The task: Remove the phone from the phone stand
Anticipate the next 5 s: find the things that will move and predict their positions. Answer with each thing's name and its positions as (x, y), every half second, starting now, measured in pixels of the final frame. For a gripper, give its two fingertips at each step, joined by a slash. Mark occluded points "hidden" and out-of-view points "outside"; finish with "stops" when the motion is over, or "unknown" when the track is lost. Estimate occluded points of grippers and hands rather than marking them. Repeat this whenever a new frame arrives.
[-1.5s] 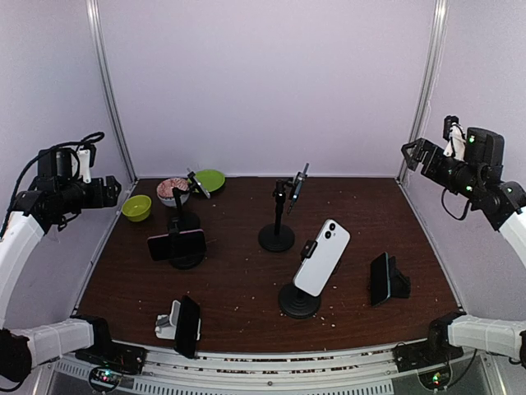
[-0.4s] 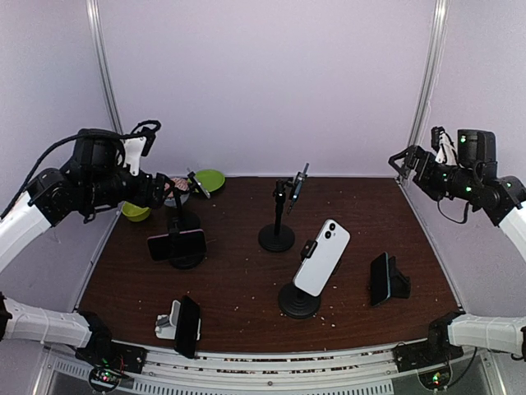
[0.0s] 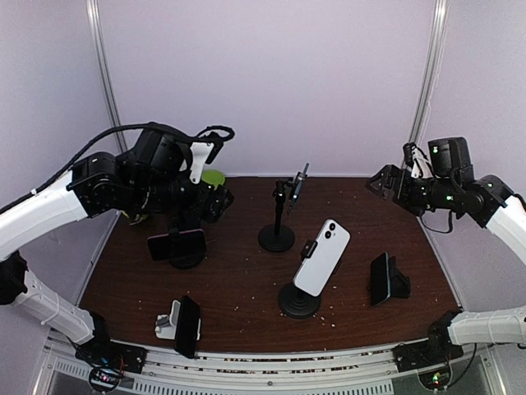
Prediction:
robot's left gripper: (200, 183)/(231, 199) (254, 219)/(278, 242) (284, 232)/(300, 256) (300, 232)/(313, 247) (308, 242)/(318, 252) (309, 248)/(314, 252) (303, 245)/(307, 249) (299, 245)/(302, 250) (298, 246)/(300, 251) (299, 245)/(301, 250) (302, 243)/(304, 248)
robot's right gripper: (368, 184)/(393, 198) (363, 200)/(385, 209) (349, 227)/(357, 229) (345, 240)/(346, 236) (345, 235)/(342, 229) (341, 237)/(335, 230) (334, 242)/(328, 235) (326, 238)/(324, 237) (324, 238)/(324, 237) (327, 235)/(326, 234) (332, 230)/(331, 229)

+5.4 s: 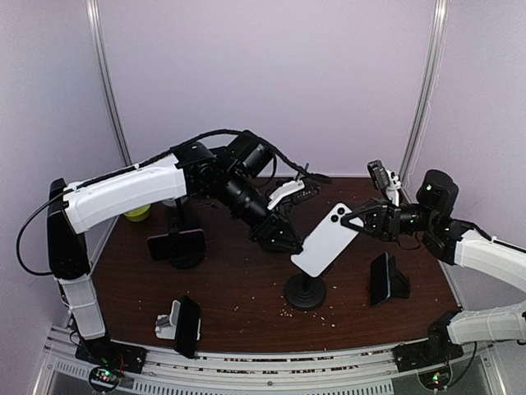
white phone: (327, 240) (328, 237) (326, 239) (325, 239) (325, 240) (325, 238) (340, 207) (361, 172) (379, 158) (384, 161) (384, 163)
black round-base phone stand: (307, 278) (306, 278) (302, 278) (300, 278) (301, 279) (301, 279) (299, 278) (292, 273) (273, 246) (234, 199) (218, 157)
robot's left gripper: (297, 248)/(299, 253) (296, 246)/(297, 252) (293, 246)/(295, 251) (293, 246)/(295, 251) (293, 247)/(295, 252) (293, 247)/(295, 252) (294, 244)/(296, 249) (288, 243)/(290, 248) (276, 206)/(280, 212) (235, 165)/(241, 169) (210, 113)/(216, 114)
robot's right gripper: (342, 218)/(341, 217) (343, 215)/(342, 214) (343, 215)/(337, 207) (339, 229)/(333, 222) (335, 231)/(334, 230) (335, 228)/(334, 227) (346, 213)/(345, 212) (377, 155)/(377, 155) (389, 155)/(390, 155) (394, 155)/(396, 156) (394, 157)/(395, 158)

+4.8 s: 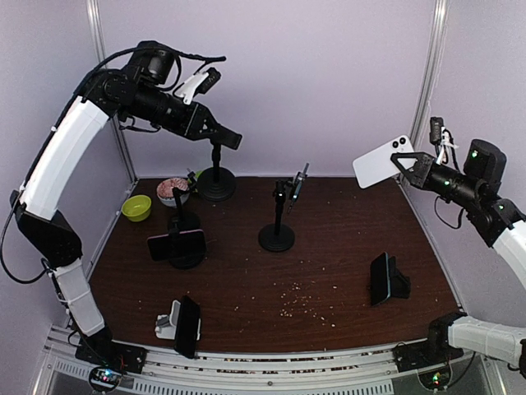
white phone: (384, 161) (385, 166) (382, 175) (381, 183) (381, 187) (380, 192) (371, 197) (358, 201) (345, 207) (338, 221) (342, 227)
black round-base phone stand: (218, 167) (219, 136) (237, 152) (254, 174) (255, 182) stops
robot's left gripper: (214, 131)/(220, 133) (217, 96)/(222, 95) (236, 117)/(241, 116) (249, 140)/(253, 139) (253, 154)/(259, 153) (240, 148)/(260, 147) (202, 125)/(226, 128) (170, 160)/(197, 169) (170, 159)/(196, 169) (178, 164)/(203, 177) (180, 165)/(206, 179)
robot's right gripper: (393, 156)/(395, 157) (394, 161)/(395, 161) (390, 170)/(391, 170) (388, 177)/(390, 178) (389, 181)/(391, 182) (389, 189)/(391, 190) (379, 191)/(380, 192) (363, 199)/(365, 200) (349, 199)/(350, 200) (345, 215)/(347, 216) (348, 214)/(356, 222)

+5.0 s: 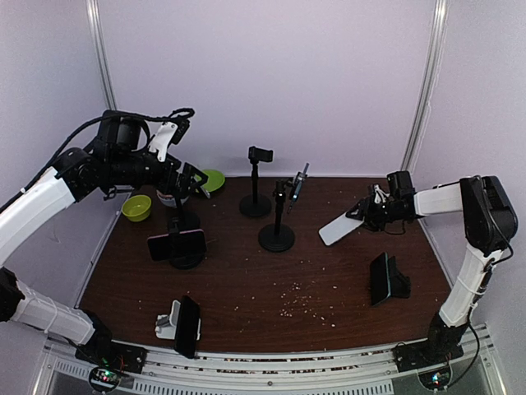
robot's left gripper: (180, 165)/(206, 179) (178, 164)/(204, 180) (181, 166)/(208, 185) (221, 190)/(244, 214) (266, 179)/(292, 197) (280, 167)/(304, 184) (280, 169)/(305, 186) (279, 180)/(299, 194) (288, 188)/(298, 194) (291, 190)/(293, 191) (292, 195)/(293, 196)
robot's right gripper: (348, 214)/(356, 222) (352, 222)/(362, 233) (362, 218)/(377, 231) (368, 202)/(389, 214) (368, 204)/(386, 216) (371, 203)/(389, 214) (370, 207)/(388, 217) (367, 211)/(385, 221) (367, 211)/(385, 221) (363, 210)/(378, 220) (359, 197)/(367, 217)

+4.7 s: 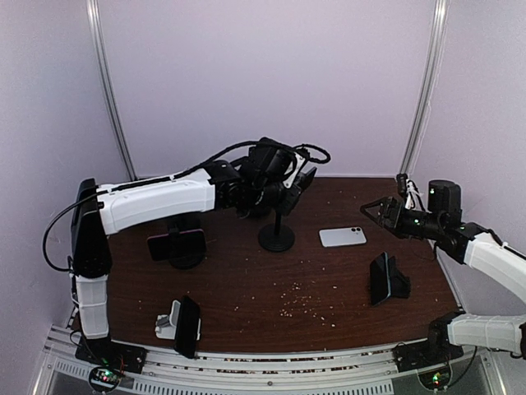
dark phone with blue edge: (299, 190) (305, 197) (310, 205) (313, 208) (313, 209) stops
black jointed phone stand: (279, 217) (285, 224) (291, 231) (294, 233) stops
robot's left gripper: (290, 191)/(292, 192) (295, 197)/(296, 198) (298, 207)/(300, 208) (300, 208)/(302, 209) (300, 209)/(302, 210) (293, 196)/(311, 209) (299, 174)/(319, 187) (299, 199)/(317, 210) (307, 196)/(314, 200) stops
robot's right gripper: (361, 209)/(376, 219) (352, 193)/(358, 215) (329, 189)/(333, 215) (324, 182)/(326, 210) (323, 184)/(325, 205) (322, 184)/(325, 205) (320, 185)/(323, 204) (319, 186)/(323, 203) (317, 185)/(323, 202) (319, 182)/(328, 197) (317, 182)/(329, 196)

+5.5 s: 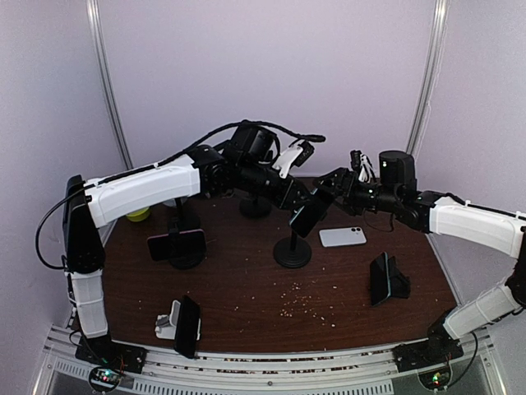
dark phone with blue edge: (312, 213) (321, 203) (338, 181) (370, 194) (398, 225) (400, 239) (394, 241) stops
black jointed phone stand: (295, 235) (297, 235) (298, 235) (286, 239) (276, 240) (270, 238) (269, 230) (267, 222) (254, 194) (193, 167) (131, 178)
robot's left gripper: (307, 198)/(312, 201) (306, 200)/(310, 203) (305, 200)/(310, 204) (295, 204)/(300, 208) (290, 203)/(295, 207) (282, 200)/(287, 203) (279, 189)/(284, 192) (277, 186)/(282, 190) (267, 145)/(272, 148) (193, 114)/(200, 116) (129, 134)/(136, 136)
robot's right gripper: (317, 182)/(329, 195) (326, 171)/(338, 185) (339, 156)/(351, 171) (392, 166)/(407, 183) (414, 208)/(431, 223) (402, 223)/(417, 237) (394, 227)/(408, 242) (390, 223)/(409, 242) (392, 203)/(413, 221) (394, 177)/(418, 194) (390, 169)/(415, 186)

